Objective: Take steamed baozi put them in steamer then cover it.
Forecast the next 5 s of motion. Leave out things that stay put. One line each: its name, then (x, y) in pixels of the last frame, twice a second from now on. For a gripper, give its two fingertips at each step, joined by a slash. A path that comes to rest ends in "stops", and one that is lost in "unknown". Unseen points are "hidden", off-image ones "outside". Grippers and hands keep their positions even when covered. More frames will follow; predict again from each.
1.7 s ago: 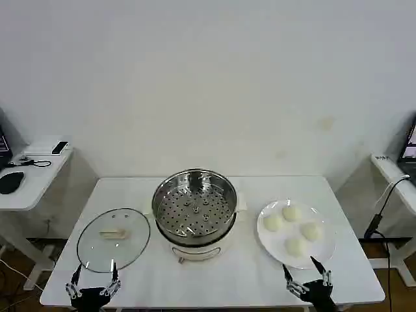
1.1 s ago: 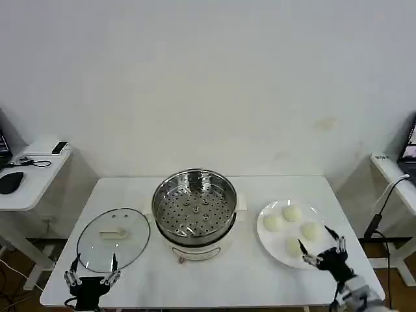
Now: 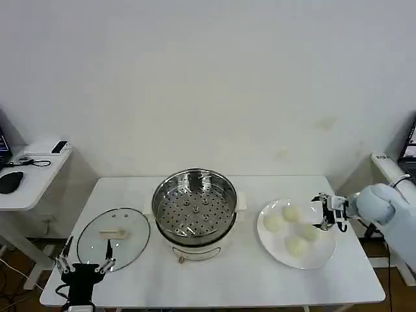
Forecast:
white baozi: (292, 213) (292, 213) (292, 213) (292, 212) (291, 205) (278, 180) (240, 154) (197, 169) (195, 176) (194, 182) (193, 187)
robot's left gripper: (78, 235)/(110, 237) (75, 233)/(108, 235) (74, 233)/(107, 236) (73, 233)/(106, 236) (73, 234)/(106, 236) (77, 234)/(109, 236) (71, 231)/(104, 234) (65, 232)/(99, 233) (65, 234)/(99, 234) (66, 234)/(100, 234) (70, 233)/(104, 234)
robot's right gripper: (310, 225)/(309, 205) (302, 224)/(300, 205) (293, 224)/(291, 205) (292, 221)/(290, 207) (293, 219)/(291, 205) (282, 189)/(280, 174) (237, 162)/(232, 146) (202, 178)/(190, 166) (199, 190)/(184, 183) (201, 193)/(182, 186) (203, 188)/(184, 181)

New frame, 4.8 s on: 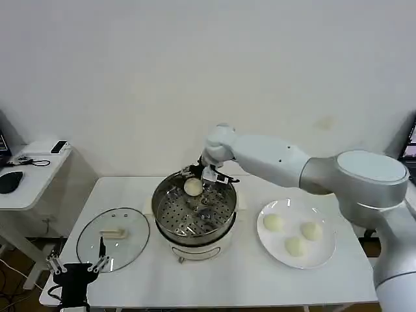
white baozi: (273, 222) (273, 222) (273, 222) (273, 222) (273, 222) (272, 222) (269, 209) (266, 189) (262, 169) (232, 180) (203, 191)
robot's left gripper: (68, 234)/(102, 234) (71, 231)/(105, 232) (80, 223)/(112, 226) (90, 220)/(121, 224) (86, 221)/(117, 225) (85, 222)/(115, 226) (86, 222)/(117, 226) (92, 221)/(122, 225) (98, 217)/(128, 222) (91, 214)/(122, 219) (83, 214)/(114, 217)
robot's right gripper: (202, 191)/(183, 185) (213, 180)/(195, 169) (265, 186)/(252, 167) (288, 224)/(280, 203) (283, 233)/(278, 213) (273, 232)/(269, 214) (271, 230)/(268, 217) (279, 217)/(277, 204) (260, 180)/(258, 165) (207, 180)/(205, 164) (175, 204)/(174, 188)

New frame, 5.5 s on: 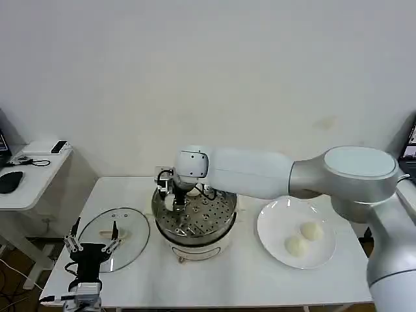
white baozi: (296, 246) (296, 246) (296, 246) (296, 246) (296, 246) (296, 246) (295, 246) (299, 241) (277, 216) (248, 185) (220, 179)
robot's left gripper: (85, 216)/(116, 219) (82, 216)/(113, 219) (89, 212)/(120, 216) (99, 214)/(129, 219) (100, 217)/(129, 222) (97, 218)/(126, 223) (94, 218)/(124, 223) (96, 217)/(125, 222) (98, 219)/(127, 224) (92, 222)/(121, 226) (85, 222)/(115, 226)
robot's right gripper: (171, 215)/(170, 195) (176, 212)/(174, 191) (222, 199)/(219, 178) (291, 222)/(286, 200) (314, 258)/(308, 235) (305, 260)/(299, 238) (294, 257)/(290, 238) (296, 255)/(292, 239) (301, 232)/(297, 217) (270, 183)/(267, 167) (211, 189)/(203, 173)

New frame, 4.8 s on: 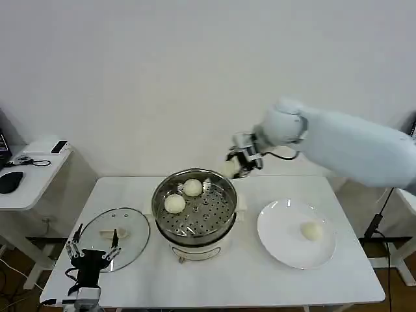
white baozi: (231, 167) (202, 198) (189, 220) stops
white baozi: (312, 231) (312, 231) (312, 231) (312, 231) (312, 231) (312, 231) (312, 231) (312, 231) (311, 231) (301, 207) (289, 178)
robot's left gripper: (88, 223)/(117, 227) (80, 223)/(110, 226) (78, 224)/(109, 226) (79, 222)/(110, 225) (86, 216)/(116, 220) (98, 217)/(127, 222) (101, 219)/(129, 225) (98, 220)/(126, 226) (97, 221)/(125, 226) (96, 220)/(124, 225) (97, 217)/(125, 223)
robot's right gripper: (232, 180)/(226, 164) (197, 210)/(187, 196) (193, 233)/(180, 220) (196, 230)/(179, 214) (212, 198)/(201, 179) (281, 209)/(275, 188) (321, 237)/(315, 215) (320, 243)/(316, 222) (313, 242)/(310, 227) (314, 238)/(311, 223) (296, 196)/(294, 180)

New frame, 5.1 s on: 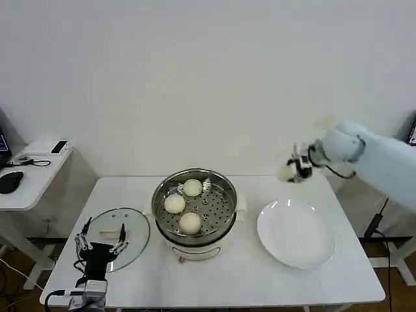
white baozi: (287, 172) (241, 177) (213, 183) (212, 190) (212, 198) (211, 203) stops
robot's left gripper: (96, 217)/(125, 222) (91, 215)/(120, 220) (86, 216)/(116, 220) (86, 216)/(116, 221) (86, 216)/(115, 220) (86, 216)/(115, 220) (83, 218)/(112, 221) (85, 219)/(110, 228) (96, 228)/(107, 240) (100, 222)/(105, 236) (107, 220)/(111, 233)
robot's right gripper: (288, 186)/(287, 170) (229, 173)/(229, 157) (212, 199)/(211, 182) (210, 211)/(210, 195) (209, 210)/(208, 190) (207, 194)/(209, 172) (217, 166)/(230, 145) (277, 166)/(302, 156) (315, 198)/(344, 193) (328, 212)/(359, 208) (328, 216)/(359, 213)

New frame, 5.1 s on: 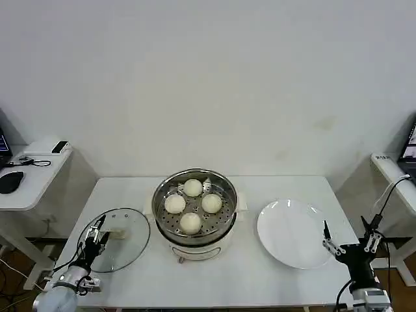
glass lid with cream handle: (114, 240) (112, 239) (107, 233) (94, 222) (94, 204) (129, 196) (162, 198) (183, 198) (191, 201) (194, 202) (194, 202)
robot's left gripper: (108, 219)/(112, 232) (113, 222)/(113, 222) (111, 218)/(111, 218) (98, 207)/(98, 207) (90, 184)/(90, 184) (126, 175)/(126, 175) (162, 176)/(162, 176) (184, 176)/(184, 176) (196, 180)/(196, 180) (198, 174)/(200, 191) (193, 175)/(196, 191)
robot's right gripper: (328, 217)/(360, 214) (326, 220)/(356, 217) (316, 220)/(346, 216) (315, 220)/(345, 215) (314, 223)/(344, 218) (315, 228)/(344, 224) (305, 231)/(334, 226) (299, 233)/(326, 228) (295, 234)/(322, 229) (292, 235)/(319, 230) (289, 235)/(316, 230)

